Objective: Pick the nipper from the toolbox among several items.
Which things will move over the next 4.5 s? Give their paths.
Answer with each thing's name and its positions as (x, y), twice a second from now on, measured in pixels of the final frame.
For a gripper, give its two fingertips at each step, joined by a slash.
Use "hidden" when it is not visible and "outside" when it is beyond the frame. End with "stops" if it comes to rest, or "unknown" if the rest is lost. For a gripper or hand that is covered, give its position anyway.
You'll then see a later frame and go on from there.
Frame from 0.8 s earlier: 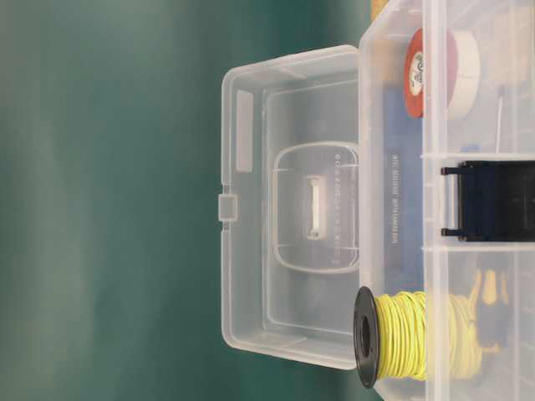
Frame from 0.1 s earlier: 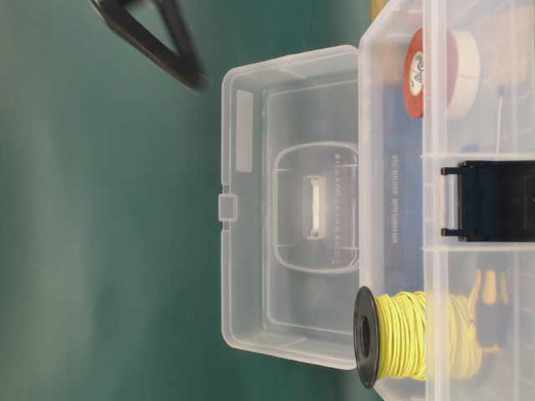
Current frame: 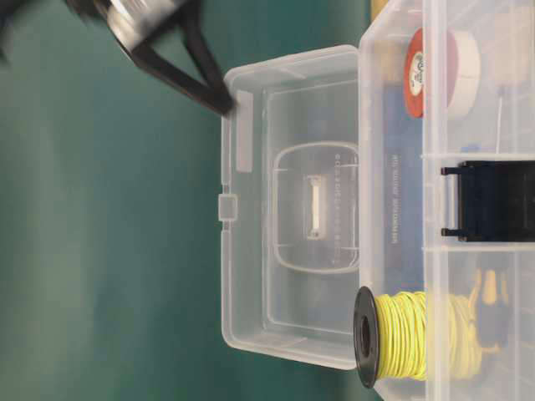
blue-handled nipper: (483, 205) (483, 205) (483, 205) (455, 204) (328, 191) (248, 170) hidden hidden hidden hidden
black robot gripper: (227, 114)/(232, 108) (389, 195)/(389, 187) (443, 203)/(438, 197) (457, 207)/(449, 201) (325, 185)/(322, 178) (270, 157)/(267, 151) (414, 154)/(413, 151) (533, 150)/(533, 152) (533, 144)/(533, 154) outside

